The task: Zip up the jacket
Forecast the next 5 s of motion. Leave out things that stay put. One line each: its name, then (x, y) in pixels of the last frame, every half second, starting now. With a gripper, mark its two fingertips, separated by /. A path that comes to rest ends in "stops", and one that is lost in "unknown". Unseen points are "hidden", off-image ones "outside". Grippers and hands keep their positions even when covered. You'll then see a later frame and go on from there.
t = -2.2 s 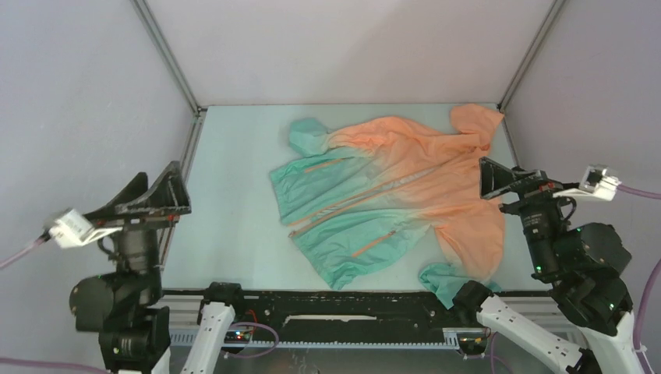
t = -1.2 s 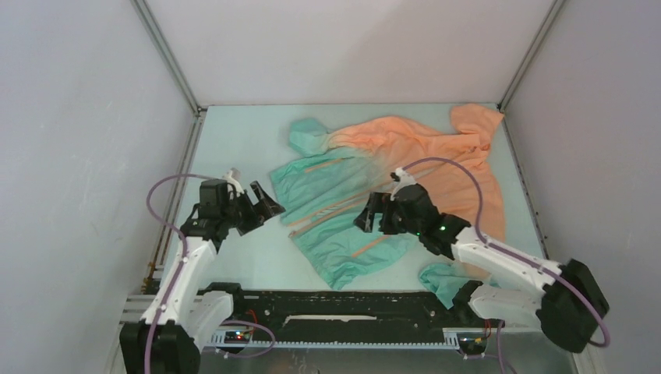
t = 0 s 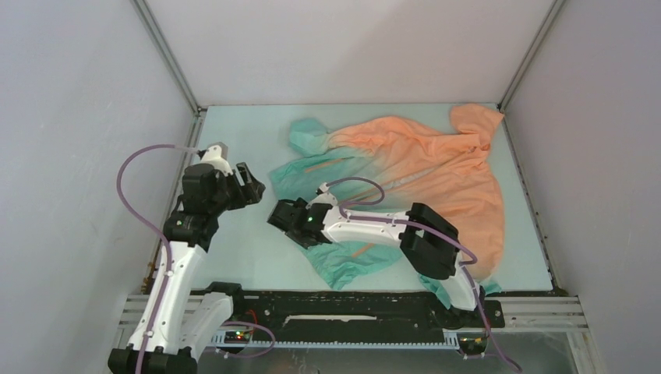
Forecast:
robot's left gripper: (242, 190)/(263, 185) (249, 191)/(269, 187) (252, 191)/(272, 188) (253, 192)/(273, 189) (264, 197)/(283, 194) (286, 213)/(300, 210) (303, 221)/(317, 219) (311, 226)/(320, 224) (311, 225)/(323, 223) (318, 226)/(320, 226) (321, 220)/(321, 220)
robot's right gripper: (286, 226)/(299, 236) (296, 235)/(304, 241) (295, 233)/(305, 240) (296, 234)/(304, 239) (305, 240)/(305, 240) (304, 242)/(304, 242) (311, 245)/(311, 245) (310, 244)/(310, 244) (311, 246)/(311, 246) (313, 246)/(313, 246) (307, 247)/(318, 248)

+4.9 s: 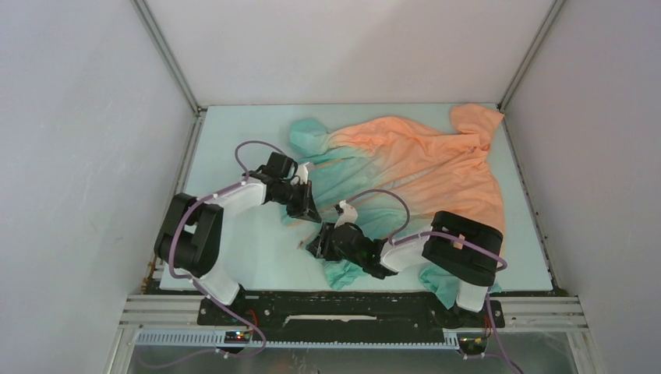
robot's left gripper: (321, 220)/(321, 220) (323, 219)/(323, 219) (324, 218)/(324, 218) (322, 215)/(322, 215) (321, 213)/(321, 213) (300, 206)/(315, 203) (297, 231)/(305, 225) (291, 233)/(304, 223) (308, 236)/(314, 232) (311, 231)/(311, 231) (311, 230)/(311, 230)
robot's right gripper: (308, 247)/(317, 248) (304, 238)/(317, 242) (307, 239)/(318, 244) (305, 236)/(316, 241) (311, 237)/(312, 238) (309, 237)/(309, 237) (302, 231)/(302, 231) (303, 239)/(303, 239) (302, 242)/(302, 242) (305, 244)/(308, 241) (297, 243)/(306, 243)

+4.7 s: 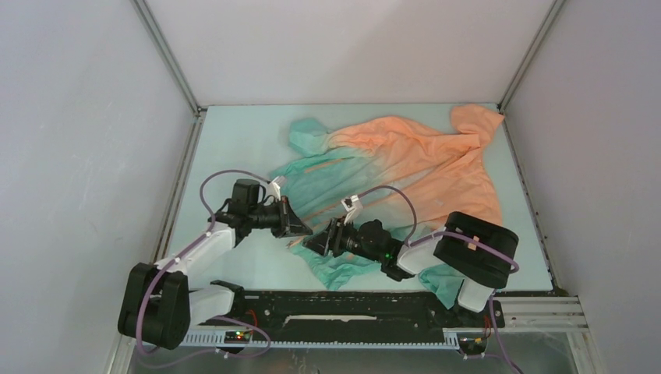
robot's left gripper: (312, 231)/(312, 231) (311, 226)/(311, 226) (311, 226)/(311, 226) (307, 230)/(309, 229) (283, 208)/(302, 208) (289, 209)/(301, 217) (289, 216)/(299, 224) (296, 217)/(296, 218) (310, 208)/(310, 208) (319, 208)/(319, 208) (319, 209)/(319, 209)
robot's right gripper: (303, 243)/(312, 241) (298, 238)/(307, 239) (299, 234)/(301, 235) (300, 238)/(300, 238) (309, 243)/(309, 243) (315, 250)/(315, 250) (315, 251)/(315, 251) (315, 250)/(315, 250) (315, 240)/(315, 240) (317, 229)/(317, 229) (321, 219)/(321, 219)

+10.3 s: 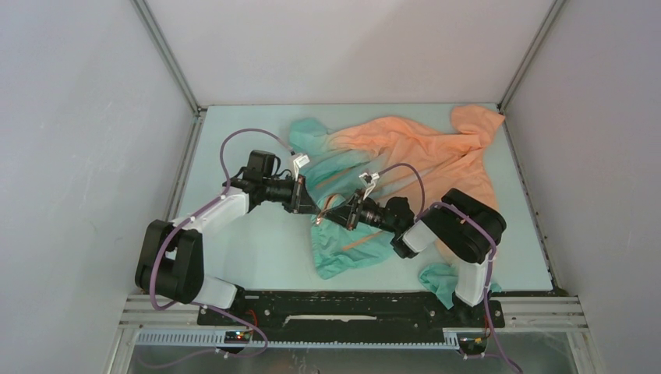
robot's left gripper: (320, 211)/(320, 211) (320, 212)/(320, 212) (322, 216)/(322, 216) (317, 212)/(319, 212) (299, 219)/(306, 210) (301, 226)/(297, 209) (307, 227)/(303, 215) (310, 227)/(308, 219) (312, 225)/(310, 217) (311, 219)/(311, 219) (308, 227)/(308, 227)
robot's right gripper: (322, 212)/(322, 212) (326, 210)/(326, 210) (325, 210)/(325, 210) (324, 207)/(324, 207) (321, 209)/(321, 209) (319, 211)/(319, 211) (319, 211)/(319, 211) (319, 211)/(319, 211) (318, 211)/(318, 211) (317, 212)/(317, 212) (329, 238)/(335, 236)

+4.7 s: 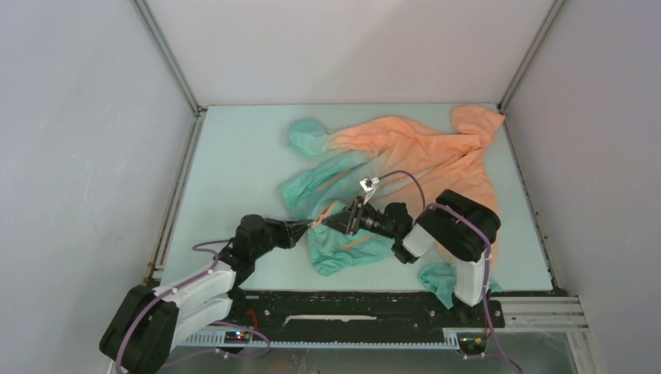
robot's left gripper: (310, 220)/(310, 220) (306, 231)/(306, 231) (309, 227)/(309, 227) (309, 230)/(309, 230) stops
robot's right gripper: (322, 220)/(324, 219) (322, 254)/(329, 244) (313, 251)/(318, 235) (308, 243)/(311, 231) (304, 242)/(307, 231) (304, 239)/(307, 229) (306, 233)/(311, 224) (311, 237)/(319, 226) (318, 233)/(325, 228) (320, 241)/(324, 239) (315, 237)/(318, 236)

